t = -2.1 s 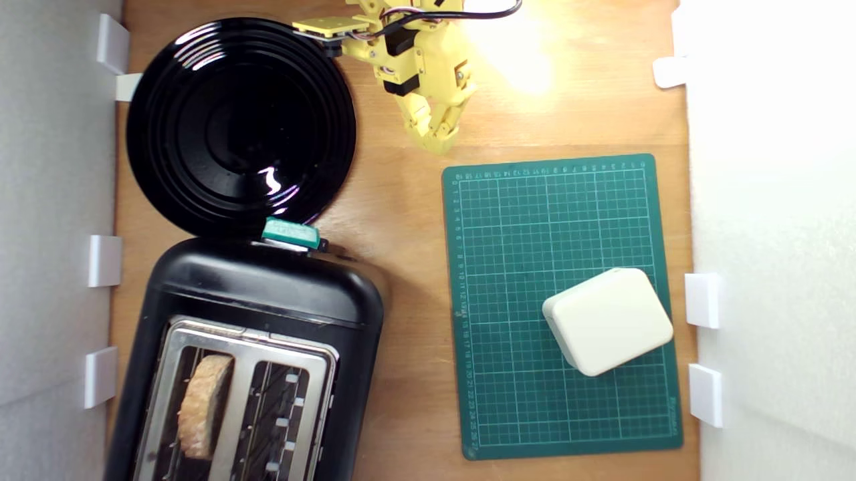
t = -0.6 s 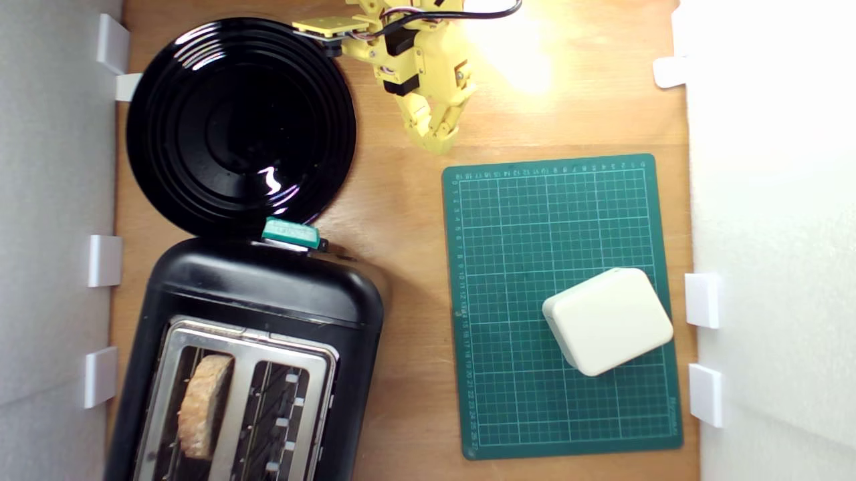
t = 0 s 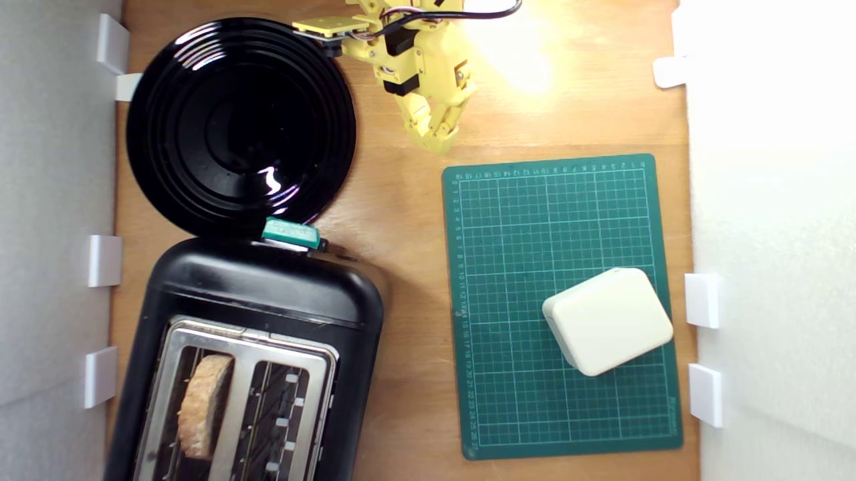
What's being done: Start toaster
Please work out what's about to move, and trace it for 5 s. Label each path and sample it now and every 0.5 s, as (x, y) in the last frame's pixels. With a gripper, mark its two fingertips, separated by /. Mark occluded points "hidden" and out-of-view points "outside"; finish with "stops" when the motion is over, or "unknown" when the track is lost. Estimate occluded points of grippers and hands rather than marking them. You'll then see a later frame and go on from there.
slice of bread: (203, 406) (203, 406) (203, 406) (203, 406) (203, 406) (203, 406) (204, 406) (204, 405) (209, 401) (221, 394) (226, 389)
yellow gripper: (433, 151)/(443, 151) (432, 150)/(441, 150) (415, 149)/(425, 150) (358, 159)/(369, 163) (313, 183)/(326, 188) (297, 214)/(310, 220) (293, 230)/(305, 237) (288, 239)/(302, 244) (292, 243)/(305, 248) (296, 243)/(308, 247) (298, 247)/(310, 251)

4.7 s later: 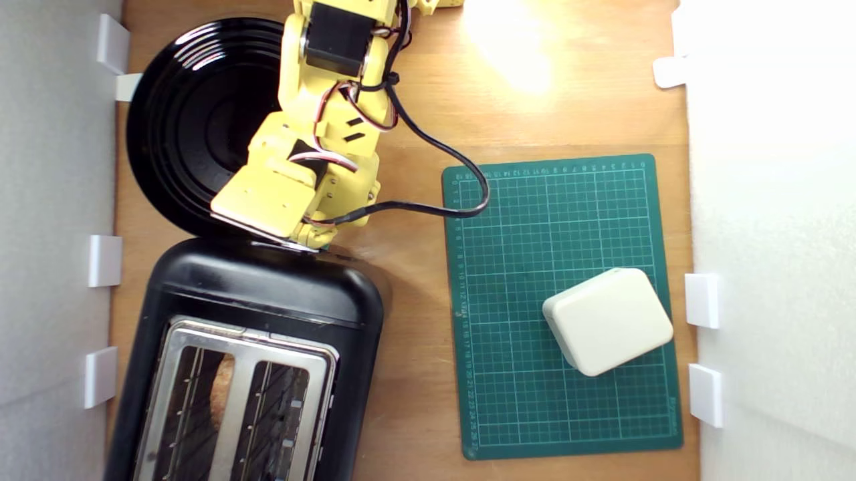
yellow gripper: (298, 244)/(310, 249) (298, 248)/(310, 252) (297, 247)/(309, 251) (299, 245)/(311, 250) (300, 244)/(312, 250) (299, 244)/(311, 250) (310, 234)/(323, 239) (340, 208)/(355, 212) (371, 183)/(387, 185) (390, 171)/(406, 173) (403, 169)/(415, 171)

